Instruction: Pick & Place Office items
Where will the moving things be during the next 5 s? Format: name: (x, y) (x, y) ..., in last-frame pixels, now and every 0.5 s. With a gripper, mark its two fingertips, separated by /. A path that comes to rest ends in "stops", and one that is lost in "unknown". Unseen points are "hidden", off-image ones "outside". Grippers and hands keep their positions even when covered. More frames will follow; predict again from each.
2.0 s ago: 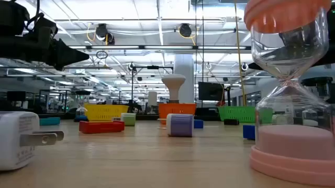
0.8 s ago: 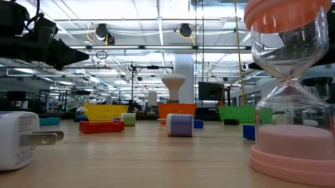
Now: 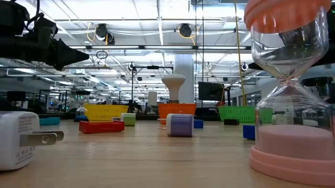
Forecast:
robot's left gripper: (89, 57)/(89, 57) (89, 57)/(89, 57) (89, 57)/(89, 57) (89, 57)/(89, 57) (90, 52)/(90, 52) (87, 32)/(87, 31) (83, 14)/(83, 14) (101, 20)/(101, 19) (119, 36)/(119, 35) (120, 64)/(121, 62) (124, 89)/(123, 88)

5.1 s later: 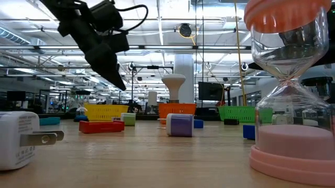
small white flash drive: (120, 120) (120, 120) (120, 120) (120, 120) (120, 120) (120, 120) (120, 120) (120, 120) (120, 120) (119, 100) (117, 76)
robot's left gripper: (126, 90)/(125, 90) (127, 102)/(129, 101) (127, 107)/(133, 107) (122, 108)/(129, 109) (124, 115)/(131, 115) (120, 120)/(128, 121) (122, 120)/(126, 121) (121, 120)/(126, 121) (122, 123)/(126, 124) (122, 121)/(125, 121) (116, 78)/(121, 78)

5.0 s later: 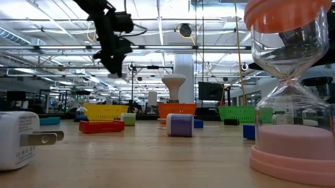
small white flash drive: (117, 76) (109, 89) (102, 100) hidden hidden hidden hidden hidden hidden hidden hidden
robot's left gripper: (116, 78)/(121, 78) (103, 96)/(109, 96) (101, 103)/(107, 103) (101, 111)/(107, 112) (99, 110)/(107, 111) (108, 88)/(111, 88) (128, 72)/(129, 72) (125, 72)/(125, 72) (127, 70)/(127, 69) (129, 68)/(129, 67) (129, 67)/(129, 67)
robot's right gripper: (252, 73)/(252, 73) (252, 73)/(252, 73) (252, 73)/(252, 73) (252, 73)/(252, 73) (252, 73)/(252, 73) (252, 73)/(252, 73) (252, 73)/(252, 73) (252, 73)/(252, 73) (251, 72)/(251, 72) (249, 47)/(249, 47) (252, 73)/(252, 73)

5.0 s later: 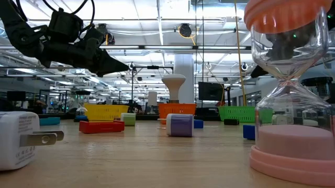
black-capped hourglass: (317, 102) (317, 102) (317, 102) (317, 102) (317, 102) (317, 102) (317, 102) (313, 101) (283, 93) (257, 90) (250, 95)
robot's right gripper: (252, 73)/(252, 73) (279, 71)/(280, 72) (300, 57)/(301, 63) (317, 52)/(318, 59) outside/(331, 65) (329, 77)/(324, 79) (318, 94)/(314, 93) (308, 95)/(305, 95) (278, 74)/(279, 76) (249, 75)/(255, 75) (238, 89)/(245, 89)

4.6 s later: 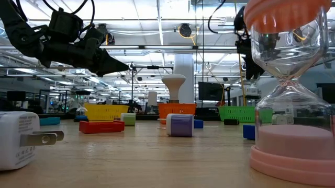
black-capped hourglass: (252, 90) (250, 96) (248, 102) (246, 106) stops
robot's left gripper: (129, 67)/(129, 67) (129, 67)/(129, 67) (129, 67)/(129, 67) (129, 67)/(129, 67) (129, 67)/(129, 67) (129, 67)/(129, 67) (129, 67)/(129, 67) (129, 67)/(129, 67) (130, 64)/(130, 63) (129, 63)/(128, 62) (119, 88)/(118, 87)
robot's right gripper: (247, 78)/(254, 77) (237, 92)/(243, 91) (242, 94)/(248, 93) (243, 97)/(249, 96) (243, 101)/(250, 99) (242, 100)/(250, 97) (244, 76)/(249, 75) (224, 67)/(224, 67) (207, 48)/(207, 48) (201, 39)/(201, 39) (198, 39)/(198, 40)

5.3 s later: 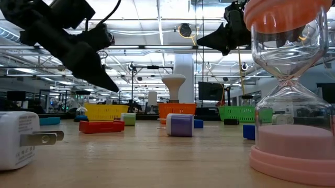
light green USB charger: (128, 119) (128, 119) (126, 117) (116, 110) (109, 115) (114, 115) (101, 113) (83, 110) (72, 118) stops
robot's left gripper: (120, 91)/(118, 90) (130, 110)/(129, 115) (130, 119)/(129, 122) (115, 106)/(112, 107) (108, 119)/(104, 121) (114, 118)/(110, 120) (96, 115)/(92, 117) (79, 110)/(74, 111) (70, 117)/(64, 119) (74, 115)/(65, 117) (82, 98)/(74, 99)

